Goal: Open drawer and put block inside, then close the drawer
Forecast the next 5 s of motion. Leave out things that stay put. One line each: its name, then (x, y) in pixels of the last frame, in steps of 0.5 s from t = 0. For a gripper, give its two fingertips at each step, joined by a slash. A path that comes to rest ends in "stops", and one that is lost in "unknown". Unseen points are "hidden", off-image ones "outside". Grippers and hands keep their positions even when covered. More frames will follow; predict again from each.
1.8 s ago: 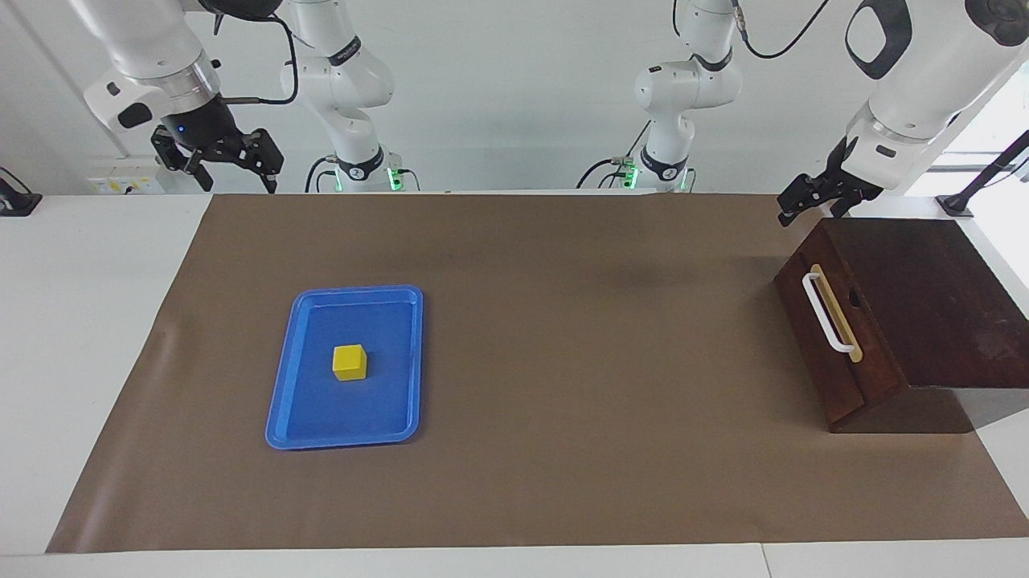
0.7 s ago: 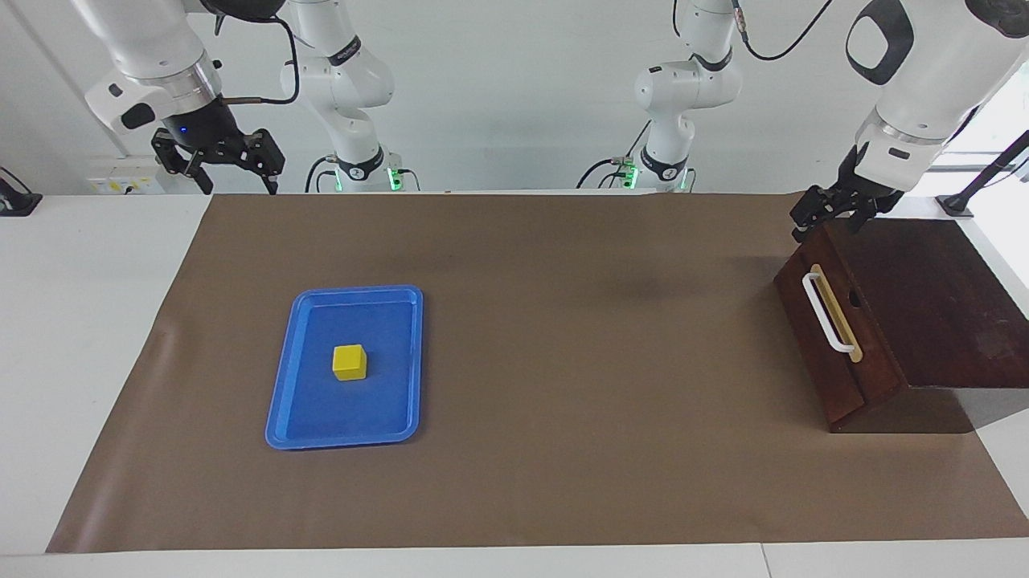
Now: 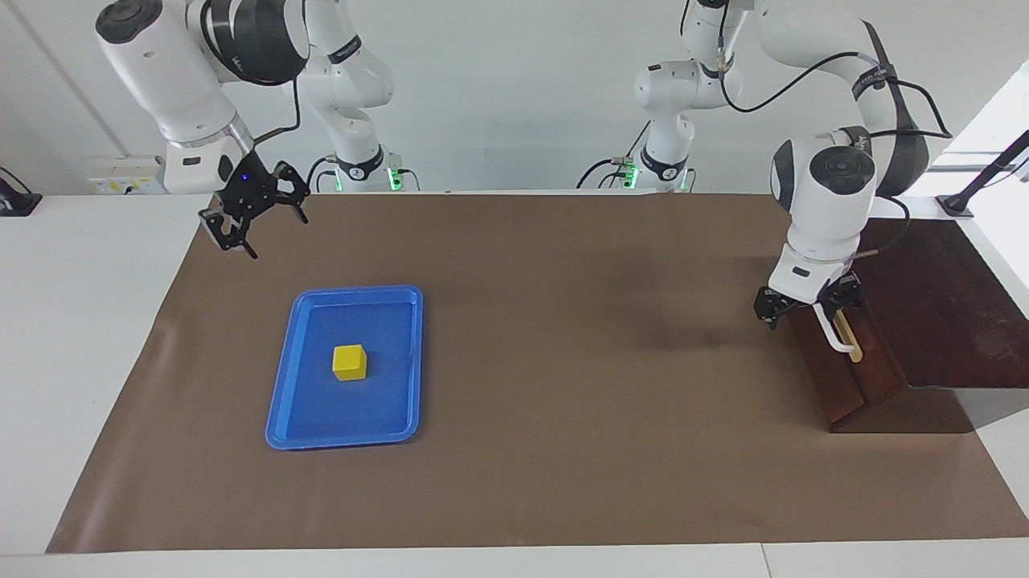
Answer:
yellow block: (349, 361) (349, 361) (349, 361) (349, 361) (349, 361) (349, 361) (349, 361) (349, 361) (350, 359) (352, 356) (399, 341)
wooden drawer with white handle: (886, 320) (884, 320) (854, 320) (826, 320) stops
robot's left gripper: (774, 325)/(826, 316) (781, 336)/(832, 326) (751, 345)/(800, 337) (707, 345)/(755, 338) (722, 329)/(773, 318) (722, 309)/(760, 285) (702, 283)/(727, 251) (703, 281)/(721, 245) (704, 282)/(718, 246) (713, 289)/(706, 247) (664, 294)/(654, 252)
robot's right gripper: (255, 253)/(302, 221) (290, 304)/(313, 262) (323, 327)/(330, 286) (332, 354)/(335, 314) (334, 370)/(336, 331) (339, 373)/(339, 335) (345, 376)/(344, 338) (342, 382)/(342, 344) (348, 378)/(348, 345) (350, 375)/(351, 353) (386, 360)/(387, 334)

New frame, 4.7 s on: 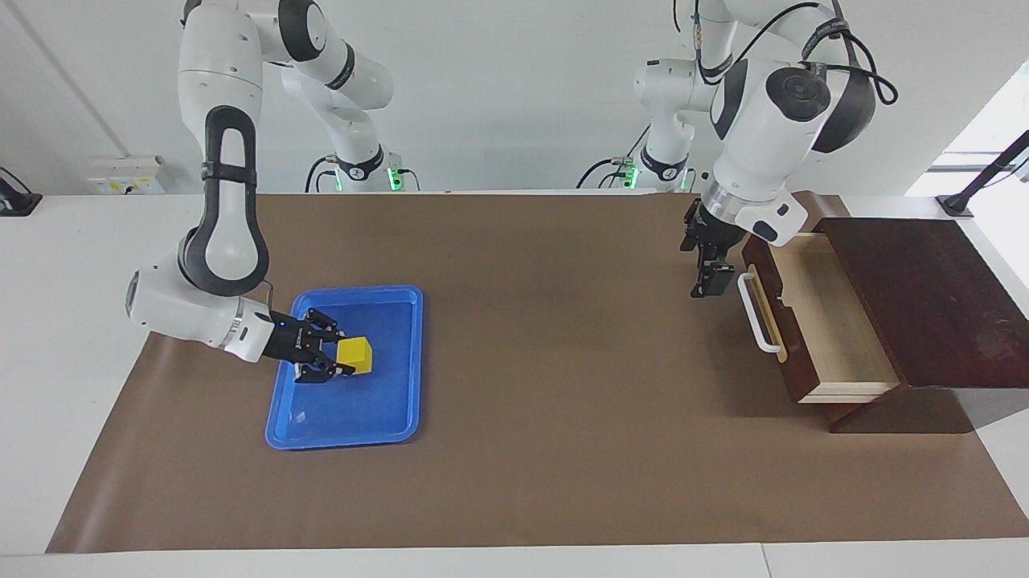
yellow block: (354, 355) (426, 333) (499, 312) (561, 297) (564, 299) (564, 299) (564, 299) (563, 298) (558, 296) (604, 285) (781, 270)
robot's left gripper: (697, 295)/(686, 252) (655, 292)/(644, 250) (621, 299)/(611, 258) (594, 299)/(582, 257) (590, 301)/(575, 260) (589, 309)/(574, 269) (581, 313)/(568, 274) (580, 313)/(572, 289) (574, 311)/(567, 287) (612, 302)/(604, 277) (803, 285)/(791, 258)
robot's right gripper: (354, 371)/(355, 348) (422, 346)/(421, 319) (504, 321)/(501, 294) (561, 314)/(558, 288) (564, 316)/(561, 291) (564, 316)/(561, 290) (564, 316)/(561, 290) (565, 315)/(562, 290) (561, 322)/(556, 282) (544, 325)/(541, 280) (448, 337)/(466, 287)

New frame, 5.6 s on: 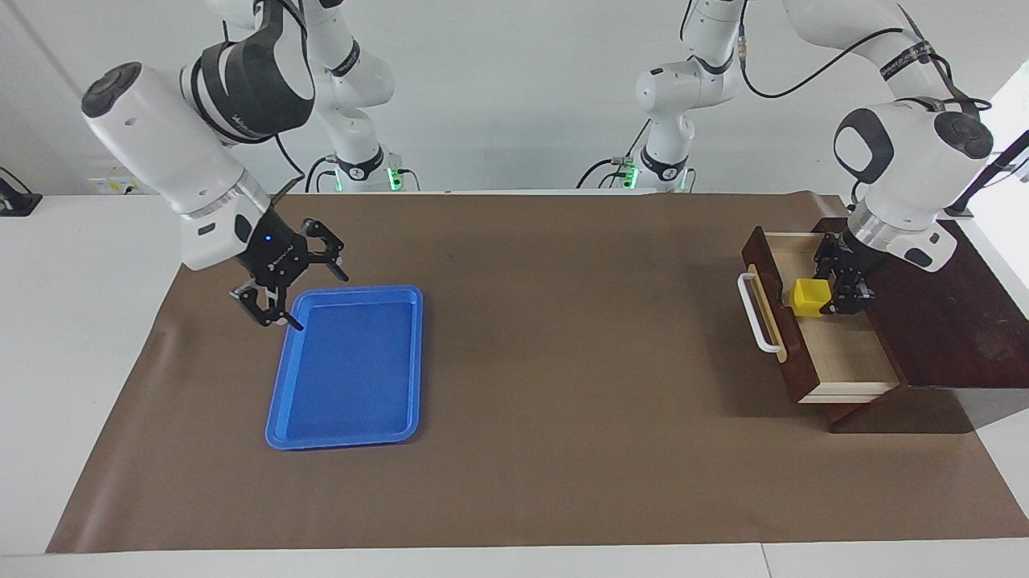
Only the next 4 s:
wooden drawer with white handle: (820, 320) (820, 320) (820, 320) (822, 319) (860, 318) (884, 320) stops
robot's left gripper: (827, 312)/(816, 288) (825, 316)/(812, 282) (795, 314)/(780, 272) (772, 330)/(762, 289) (826, 326)/(813, 286) (842, 320)/(836, 281) (800, 253)/(837, 228) (788, 238)/(834, 223) (783, 229)/(831, 220)
robot's right gripper: (301, 326)/(343, 282) (241, 247)/(300, 224) (214, 190)/(276, 188) (210, 187)/(269, 190) (215, 209)/(273, 212) (216, 218)/(273, 221) stops

